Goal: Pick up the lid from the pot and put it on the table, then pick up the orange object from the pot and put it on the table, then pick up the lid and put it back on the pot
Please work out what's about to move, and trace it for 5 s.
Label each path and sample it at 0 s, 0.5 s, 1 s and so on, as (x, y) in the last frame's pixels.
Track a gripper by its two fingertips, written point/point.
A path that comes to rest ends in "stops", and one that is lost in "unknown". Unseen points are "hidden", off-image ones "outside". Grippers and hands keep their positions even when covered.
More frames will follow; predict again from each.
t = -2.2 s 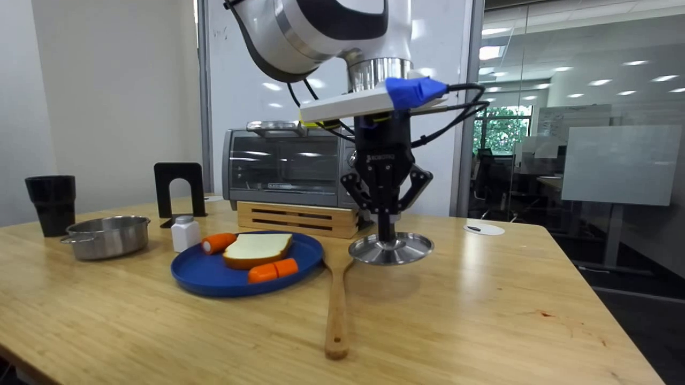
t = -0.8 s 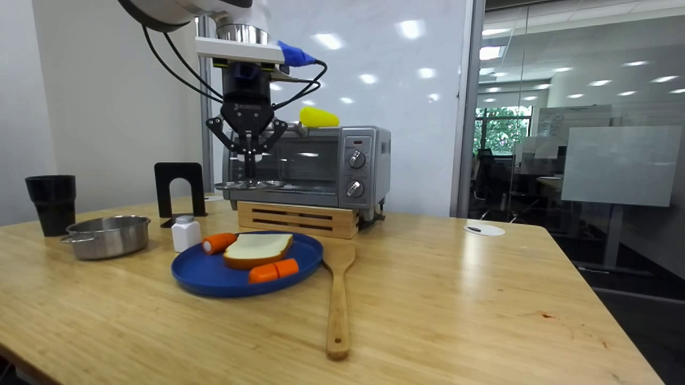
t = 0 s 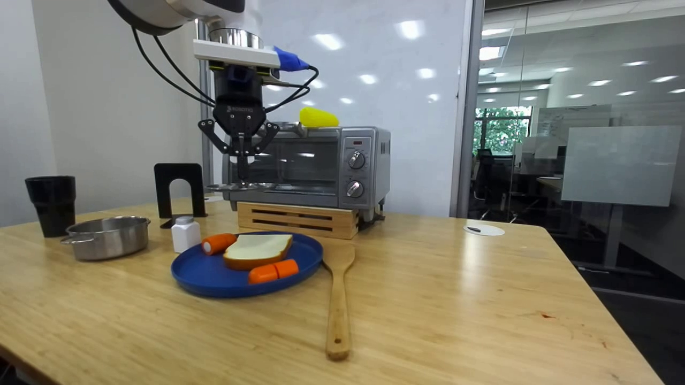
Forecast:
round silver metal pot lid: (241, 186) (241, 186) (241, 186) (230, 186) (199, 187) (167, 188) (140, 200) (122, 209) (120, 211) stops
gripper: (245, 179)/(243, 179) (245, 179)/(243, 179) (245, 179)/(243, 179) (245, 179)/(243, 179) (209, 176)/(207, 176) (171, 181)/(170, 181) (147, 193)/(146, 193) (131, 202)/(130, 202) stops

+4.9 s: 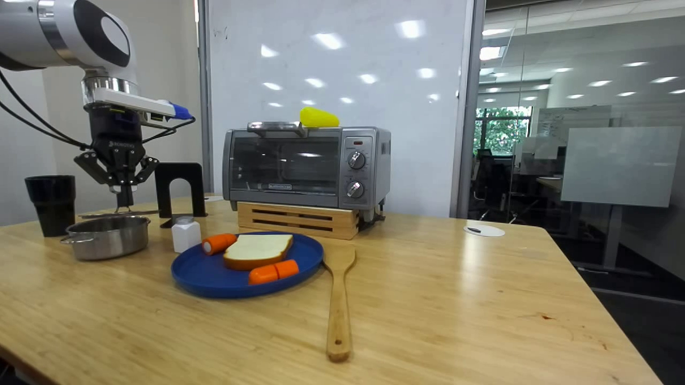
round silver metal pot lid: (119, 213) (103, 216) (94, 214) (96, 210) (101, 211) (104, 216) (105, 221) stops
gripper: (128, 206)/(127, 206) (117, 207)/(116, 207) (101, 206)/(99, 206) (103, 199)/(101, 199) (108, 202)/(107, 203) (111, 210)/(110, 210) (112, 216)/(110, 216) (114, 216)/(110, 216) (128, 207)/(97, 213) (156, 157)/(101, 160) (202, 115)/(147, 118)

